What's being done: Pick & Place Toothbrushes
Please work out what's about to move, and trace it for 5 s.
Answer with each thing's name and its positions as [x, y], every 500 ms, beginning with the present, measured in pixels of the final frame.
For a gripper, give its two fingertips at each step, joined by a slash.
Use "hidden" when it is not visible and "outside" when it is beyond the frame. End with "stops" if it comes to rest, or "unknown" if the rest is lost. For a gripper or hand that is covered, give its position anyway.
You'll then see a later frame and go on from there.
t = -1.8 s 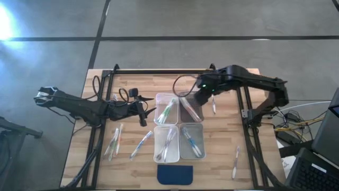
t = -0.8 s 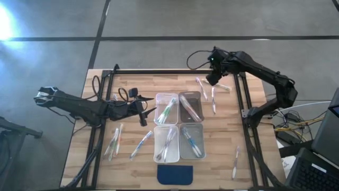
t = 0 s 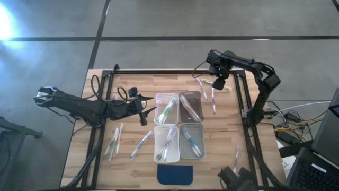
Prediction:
green toothbrush: [217, 84] [217, 85] [217, 85] [217, 83] [217, 76] [210, 72] [207, 82] [200, 96] [192, 107] [183, 119] [178, 126]
robot's left gripper: [154, 98]/[157, 106] [154, 97]/[157, 105] [154, 97]/[157, 105] [154, 96]/[157, 105] [154, 96]/[157, 104] [154, 96]/[157, 104] [155, 97]/[158, 105] [157, 101]/[160, 109] [162, 114]/[162, 120] [163, 121]/[164, 125] [171, 130]/[171, 133]
robot's right gripper: [221, 84]/[223, 80] [220, 88]/[222, 83] [221, 90]/[222, 87] [220, 87]/[220, 86] [218, 80]/[219, 80] [212, 77]/[212, 76] [206, 90]/[206, 90] [204, 90]/[204, 90] [196, 99]/[196, 99] [185, 114]/[185, 114] [183, 116]/[183, 116]

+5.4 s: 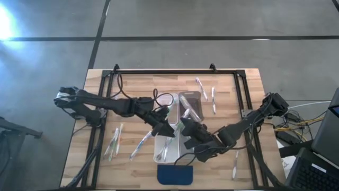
green toothbrush: [177, 127] [177, 127] [177, 127] [174, 118] [169, 107] [165, 95] [164, 98] [166, 104] [167, 109] [167, 111] [166, 112]
robot's left gripper: [175, 132]/[175, 136] [176, 134]/[175, 136] [175, 135]/[175, 136] [175, 131]/[175, 131] [170, 111]/[171, 111] [163, 101]/[164, 102] [160, 106]/[161, 106] [162, 109]/[163, 110] [162, 116]/[163, 116] stops
robot's right gripper: [182, 118]/[182, 118] [183, 117]/[183, 117] [183, 117]/[183, 117] [184, 117]/[183, 115] [193, 112]/[196, 107] [211, 99]/[216, 93] [223, 94]/[227, 90] [223, 98]/[228, 92] stops

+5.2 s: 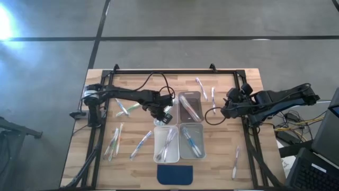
robot's left gripper: [161, 119]/[162, 119] [162, 117]/[165, 119] [159, 117]/[163, 120] [156, 109]/[160, 112] [145, 87]/[150, 90] [138, 72]/[144, 76] [140, 74]/[146, 77] [141, 74]/[147, 78] stops
robot's right gripper: [224, 99]/[228, 94] [224, 99]/[228, 94] [224, 99]/[228, 95] [224, 100]/[229, 94] [223, 98]/[228, 94] [219, 96]/[224, 93] [214, 94]/[220, 92] [212, 93]/[219, 91] [210, 94]/[216, 93] [212, 95]/[216, 94] [214, 94]/[214, 94]

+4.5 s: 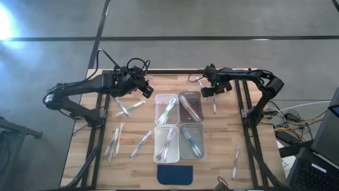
purple toothbrush: [213, 100] [217, 99] [220, 91] [215, 89] [208, 92] [201, 111] [198, 120] [192, 123] [188, 126] [186, 126] [181, 126]
robot's left gripper: [142, 76]/[148, 80] [142, 76]/[148, 80] [142, 77]/[147, 82] [142, 77]/[148, 82] [153, 87]/[158, 92] [171, 103]/[171, 110] [176, 119]/[175, 126] [188, 121]/[188, 129] [188, 122]/[188, 129] [188, 125]/[188, 126] [186, 125]/[186, 126]
robot's right gripper: [212, 95]/[216, 94] [214, 94]/[214, 94] [216, 85]/[216, 85] [217, 79]/[217, 79] [206, 89]/[206, 89] [201, 108]/[201, 108] [199, 118]/[199, 118] [192, 121]/[192, 121] [187, 126]/[187, 126] [186, 126]/[186, 126] [187, 124]/[187, 120]

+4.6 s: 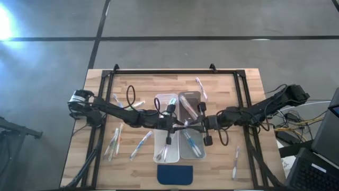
purple toothbrush: [185, 126] [180, 126] [174, 126] [169, 128] [165, 140] [165, 143] stops
robot's left gripper: [188, 125]/[188, 126] [184, 124]/[184, 125] [167, 121]/[167, 122] [169, 138]/[170, 138] [167, 149]/[168, 149] [160, 150]/[160, 150] [162, 149]/[162, 150] [162, 150]/[163, 150] [165, 149]/[166, 150] [163, 151]/[168, 155] [166, 151]/[171, 155]
robot's right gripper: [186, 127]/[186, 126] [188, 124]/[188, 118] [205, 103]/[209, 96] [211, 97]/[217, 91] [216, 92]/[222, 86] stops

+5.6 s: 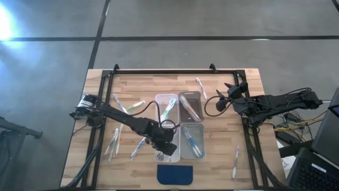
robot's left gripper: [165, 152]/[171, 155] [165, 152]/[171, 155] [167, 153]/[171, 155] [170, 154]/[172, 155] [172, 155]/[173, 156] [172, 157]/[172, 158] [166, 152]/[167, 153] [163, 149]/[164, 149] [166, 151]/[168, 152] stops

